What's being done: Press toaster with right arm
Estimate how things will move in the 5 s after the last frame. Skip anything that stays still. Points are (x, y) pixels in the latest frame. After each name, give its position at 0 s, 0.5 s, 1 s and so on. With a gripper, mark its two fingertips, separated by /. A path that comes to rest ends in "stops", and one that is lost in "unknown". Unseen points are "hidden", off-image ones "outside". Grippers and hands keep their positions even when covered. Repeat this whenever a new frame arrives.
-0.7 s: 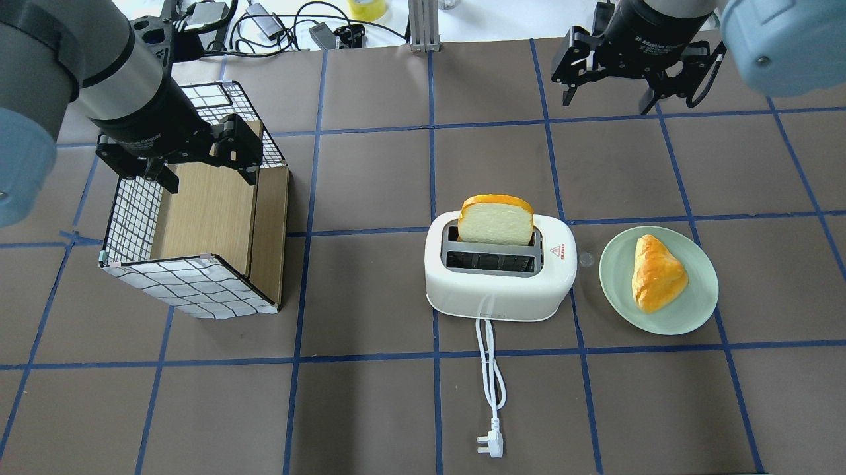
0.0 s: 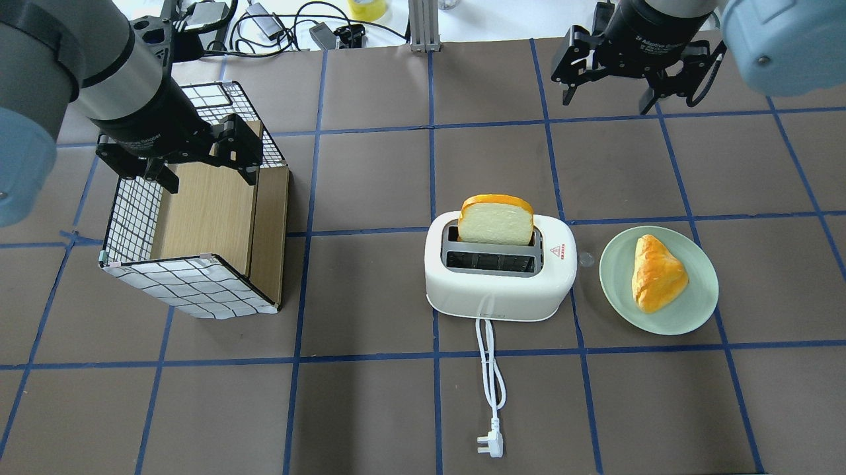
bread slice: (496, 227) (496, 227) (496, 227) (496, 227) (496, 227) (496, 227) (496, 227) (496, 231) (497, 235) (496, 247) (496, 244)
robot's right gripper: (570, 101)/(637, 110) (586, 120)/(620, 124) (610, 156)/(610, 156) (601, 206)/(602, 206) (594, 246)/(594, 246) (594, 260)/(594, 260) (584, 261)/(584, 261) (584, 261)/(584, 262) (584, 261)/(584, 261) (580, 267)/(580, 268) (578, 272)/(578, 272)

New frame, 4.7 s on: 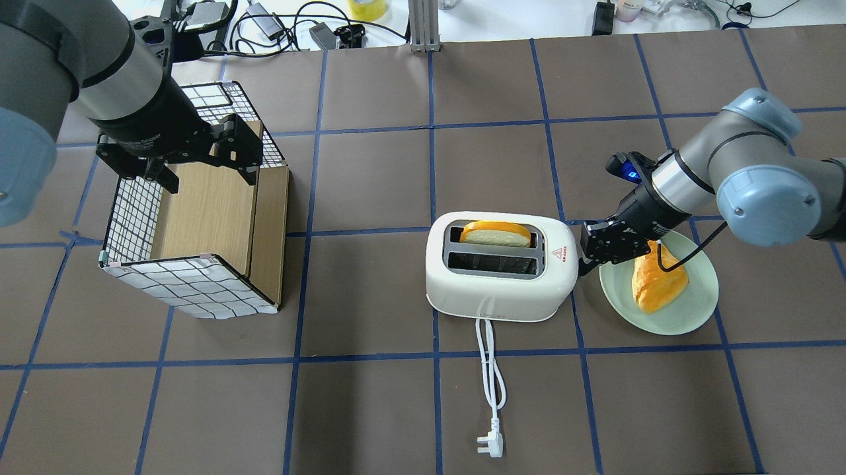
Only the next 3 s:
bread slice: (496, 251) (496, 241) (496, 232) stops
grey toaster lever knob: (582, 278) (583, 271) (585, 264) stops
robot's right gripper: (579, 270)/(579, 270) (578, 272)/(579, 272) (594, 250)/(594, 250) (641, 188)/(642, 188) (668, 117)/(694, 120) (583, 97)/(652, 101) (560, 102)/(633, 106)

